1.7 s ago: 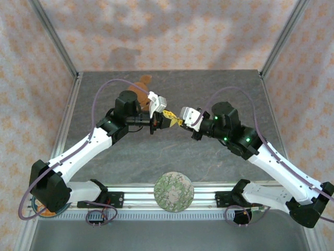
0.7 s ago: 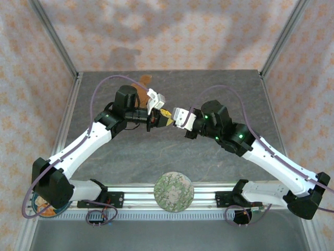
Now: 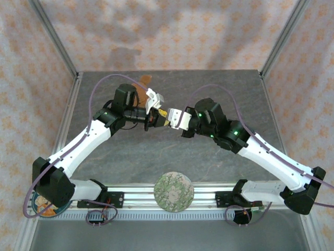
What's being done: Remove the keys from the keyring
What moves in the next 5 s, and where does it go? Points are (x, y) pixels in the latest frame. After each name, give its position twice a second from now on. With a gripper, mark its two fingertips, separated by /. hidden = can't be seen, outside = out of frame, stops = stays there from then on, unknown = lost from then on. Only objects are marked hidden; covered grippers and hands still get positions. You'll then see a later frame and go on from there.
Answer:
silver key: hidden hidden hidden hidden hidden hidden (168, 101) (173, 93) (173, 86) (174, 80) (173, 82)
keyring with blue tag: hidden hidden hidden hidden hidden (160, 108) (165, 103) (169, 97) (169, 90) (169, 84) (168, 86)
robot's left gripper: (171, 118)/(171, 119) (170, 120)/(170, 120) (170, 121)/(170, 121) (167, 117)/(167, 118) (160, 108)/(165, 114) (156, 107)/(163, 115) (151, 107)/(159, 116) (145, 93)/(149, 94) (150, 81)/(151, 84) (158, 85)/(160, 88) (162, 84)/(163, 87)
robot's right gripper: (172, 119)/(172, 119) (170, 120)/(170, 120) (167, 120)/(167, 120) (165, 116)/(165, 116) (164, 114)/(165, 114) (163, 112)/(163, 112) (167, 105)/(167, 105) (176, 95)/(176, 95) (172, 85)/(172, 85) stops

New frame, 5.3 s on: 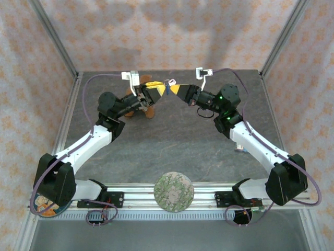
silver key: (173, 83) (173, 83) (173, 84) (174, 88) (174, 91) (175, 93) (175, 95) (173, 99) (172, 101) (171, 99) (170, 95)
keyring with blue tag: (167, 88) (168, 88) (169, 89) (170, 91) (171, 93) (172, 95) (172, 98) (171, 102) (171, 104) (169, 103) (167, 98)
robot's left gripper: (163, 84)/(164, 86) (165, 83)/(166, 84) (167, 84)/(167, 84) (169, 88)/(169, 88) (169, 92)/(169, 92) (171, 96)/(171, 96) (171, 98)/(171, 98) (171, 101)/(171, 101) (170, 105)/(170, 105) (167, 101)/(170, 104) (157, 99)/(162, 106)
robot's right gripper: (172, 87)/(172, 87) (172, 88)/(172, 88) (172, 88)/(172, 88) (173, 94)/(173, 94) (173, 96)/(173, 96) (174, 98)/(174, 98) (174, 100)/(174, 100) (173, 103)/(173, 103) (172, 107)/(172, 107) (171, 104)/(171, 104) (171, 96)/(171, 96)

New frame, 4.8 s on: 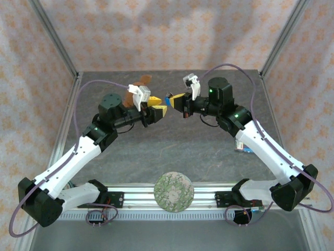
silver key: (171, 96) (169, 94) (167, 104) (165, 106) (163, 100) (162, 97) (162, 95) (163, 94) (164, 92) (167, 91) (170, 91)
keyring with blue tag: (168, 99) (166, 96) (164, 106) (161, 111) (159, 103) (158, 100) (159, 99) (159, 98) (160, 98) (161, 95) (164, 94)
robot's left gripper: (161, 101)/(166, 107) (153, 95)/(160, 101) (154, 86)/(157, 89) (163, 88)/(160, 88) (163, 88)/(160, 90) (164, 89)/(161, 90) (164, 89)/(161, 90) (162, 88)/(162, 89) (161, 88)/(161, 88) (160, 87)/(160, 87) (151, 82)/(150, 83)
robot's right gripper: (171, 100)/(171, 100) (169, 98)/(169, 98) (167, 108)/(167, 108) (166, 110)/(166, 110) (164, 104)/(164, 104) (163, 100)/(163, 100) (163, 95)/(163, 95) (164, 95)/(164, 95) (165, 96)/(165, 96) (167, 96)/(167, 96) (169, 95)/(169, 95)

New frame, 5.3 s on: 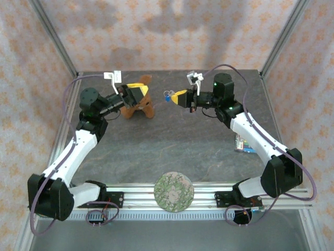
silver key: (172, 94) (173, 98) (172, 100) (170, 101) (169, 102) stops
keyring with blue tag: (167, 97) (167, 104) (165, 106) (164, 107) stops
robot's left gripper: (144, 85)/(147, 87) (135, 95)/(147, 95) (140, 95)/(153, 99) (153, 96)/(158, 98) (161, 99)/(163, 101) (161, 101)/(164, 104) (160, 99)/(164, 103) (161, 100)/(164, 103) (162, 102)/(164, 105) (163, 104)/(163, 104) (163, 102)/(163, 102)
robot's right gripper: (172, 98)/(172, 98) (174, 103)/(174, 103) (173, 106)/(173, 106) (170, 106)/(170, 106) stops

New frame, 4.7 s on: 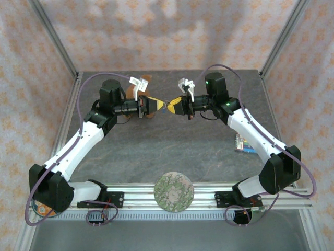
keyring with blue tag: (164, 108) (162, 109) (163, 107) (162, 106) (163, 108) (163, 110) (164, 109) (164, 109) (162, 109) (165, 116) (163, 115)
robot's left gripper: (163, 103)/(163, 103) (162, 101)/(162, 101) (161, 100)/(162, 100) (155, 97)/(159, 101) (159, 104)/(163, 108) (161, 104)/(163, 107) (162, 106)/(162, 106) (163, 104)/(163, 104) (161, 102)/(161, 102) (156, 97)/(156, 97) (156, 98)/(159, 100)

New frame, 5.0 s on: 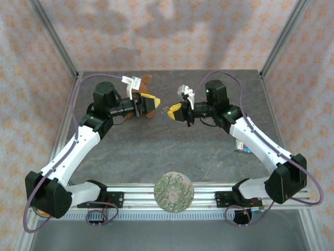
silver key: (168, 109) (168, 107) (168, 105) (169, 104) (173, 108) (184, 110) (193, 119) (195, 119) hidden (191, 126) (191, 126)
keyring with blue tag: (163, 115) (164, 112) (164, 109) (164, 109) (160, 104) (162, 116) (166, 130) stops
robot's left gripper: (155, 98)/(159, 100) (161, 104)/(165, 108) (164, 106)/(164, 106) (163, 101)/(163, 101) (159, 97)/(159, 97) (162, 110)/(162, 110) (166, 124)/(166, 124) (155, 110)/(162, 111) (132, 113)/(151, 117) (127, 115)/(147, 118) (106, 112)/(127, 109)
robot's right gripper: (169, 113)/(169, 113) (168, 110)/(168, 109) (168, 110)/(168, 110) (170, 110)/(170, 110) (171, 112)/(171, 112) (186, 113)/(186, 113) (193, 122)/(193, 122) (194, 121)/(194, 121) (192, 127)/(192, 127) (196, 123)/(200, 124) (212, 106)/(229, 111)

